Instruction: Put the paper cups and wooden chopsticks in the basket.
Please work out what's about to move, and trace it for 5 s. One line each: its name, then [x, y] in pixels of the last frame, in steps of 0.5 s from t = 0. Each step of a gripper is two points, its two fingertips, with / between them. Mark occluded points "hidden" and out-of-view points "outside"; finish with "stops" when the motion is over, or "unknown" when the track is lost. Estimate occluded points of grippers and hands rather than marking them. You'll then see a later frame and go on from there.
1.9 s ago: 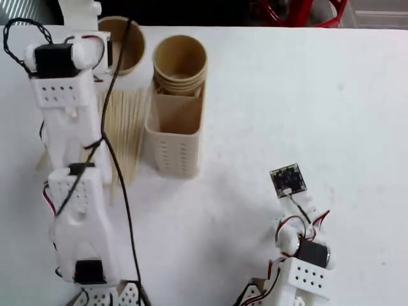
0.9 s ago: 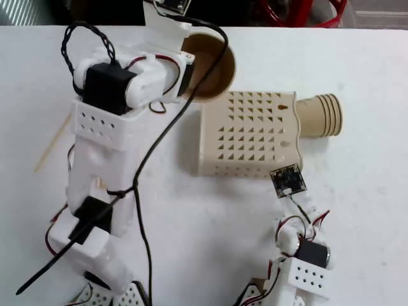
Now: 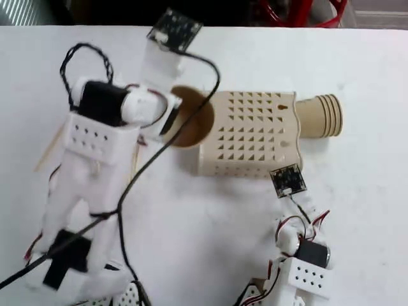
single brown paper cup: [184, 119] [71, 130] [49, 140] [36, 144] [29, 146] stops
stack of brown paper cups: [305, 118] [305, 118] [305, 118] [305, 118] [305, 118] [305, 118] [305, 118] [305, 118] [307, 118] [308, 122] [305, 126]
beige plastic basket: [249, 134] [249, 134] [249, 134] [249, 134] [249, 134] [249, 134] [249, 134] [249, 134] [248, 133] [229, 123] [208, 117]
left gripper: [158, 119]/[164, 121] [54, 136]/[60, 136] [34, 148]/[42, 148] [46, 148]/[62, 149] [102, 140]/[119, 145] [179, 129]/[191, 138] [187, 123]/[200, 134] [194, 122]/[207, 134] [188, 117]/[201, 127] [176, 114]/[188, 123] [156, 117]/[168, 123]

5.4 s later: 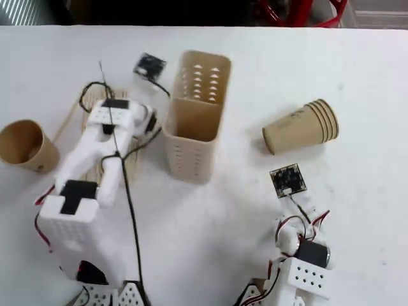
stack of brown paper cups: [302, 127] [302, 127] [302, 127] [302, 127] [302, 127] [301, 127] [297, 127] [294, 126] stops
left gripper: [140, 122]/[152, 126] [117, 81]/[133, 84] [119, 112]/[136, 116] [111, 127]/[129, 128] [113, 130]/[130, 129] [110, 132]/[127, 131] [110, 133]/[127, 131] [110, 133]/[127, 132] stops
right gripper: [285, 223]/[295, 219] [285, 223]/[295, 219] [285, 223]/[295, 218] [286, 213]/[300, 207] [308, 171]/[334, 161] [331, 140]/[353, 133] [325, 127]/[342, 115] [321, 127]/[336, 117] [317, 125]/[334, 118] [321, 117]/[344, 118] [324, 115]/[345, 122]

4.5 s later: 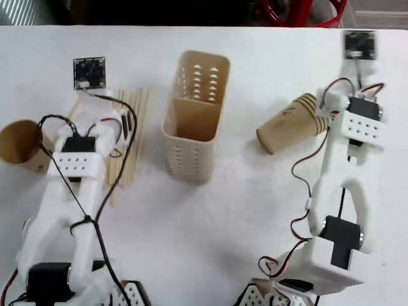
stack of brown paper cups: [292, 124] [292, 124] [258, 136] [259, 134] [259, 134] [259, 134] [258, 135] [253, 145] [249, 160] stops
right gripper: [321, 117]/[344, 118] [324, 115]/[345, 122] [296, 127]/[319, 130] [300, 131]/[324, 135] [312, 118]/[337, 123] [309, 121]/[333, 121] [302, 128]/[325, 122] [286, 150]/[307, 143] [272, 184]/[292, 172] [271, 187]/[289, 169] [274, 182]/[291, 160]

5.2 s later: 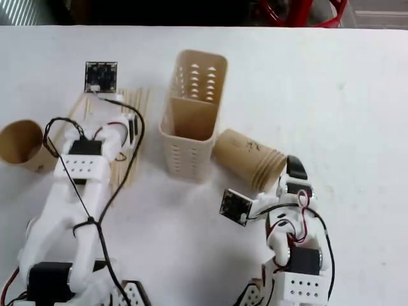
stack of brown paper cups: [250, 160] [249, 160] [250, 158] [250, 155] [260, 155] [277, 158] [289, 161] [270, 114] [239, 57] [214, 42] [205, 55]
right gripper: [275, 180]/[291, 156] [273, 178]/[288, 155] [275, 175]/[286, 152] [271, 165]/[279, 143] [276, 162]/[283, 144] [290, 166]/[297, 155] [302, 167]/[310, 163] [287, 123]/[295, 120] [258, 70]/[266, 67] [233, 57]/[240, 55] [224, 65]/[232, 63]

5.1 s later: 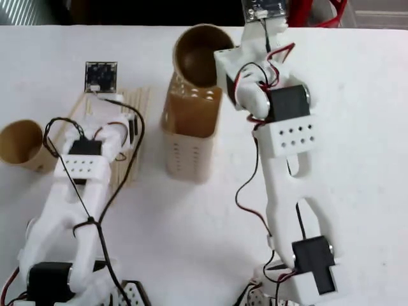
single brown paper cup: [29, 146] [29, 146] [29, 146] [29, 146] [29, 146] [29, 146] [24, 140] [20, 125] [78, 66] [190, 70] [205, 71]
stack of brown paper cups: [203, 58] [202, 64] [203, 69] stops
left gripper: [117, 135]/[133, 135] [117, 135]/[133, 135] [117, 135]/[133, 135] outside outside outside outside [2, 123]/[8, 124] [57, 75]/[62, 76] [163, 73]/[169, 75] [179, 69]/[185, 72]
right gripper: [222, 68]/[230, 66] [220, 70]/[228, 68] [223, 77]/[239, 73] [236, 110]/[255, 105] [253, 160]/[270, 152] [269, 209]/[285, 199] [272, 220]/[287, 210] stops

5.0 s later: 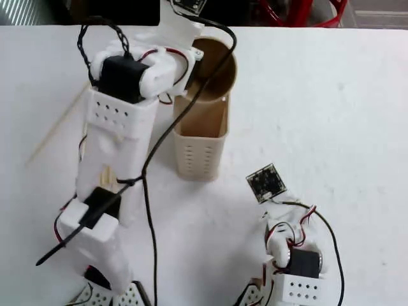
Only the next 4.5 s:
single brown paper cup: [205, 71] [208, 76] [215, 54] [211, 54] [204, 68] [203, 68] [199, 71] [202, 69] stops
left gripper: [179, 69]/[185, 72] [182, 73]/[187, 76] [188, 64]/[194, 66] [184, 59]/[196, 64] [181, 61]/[196, 67] [184, 73]/[199, 78] [190, 74]/[204, 80] [189, 63]/[203, 71] [187, 54]/[201, 63] [179, 52]/[193, 61]

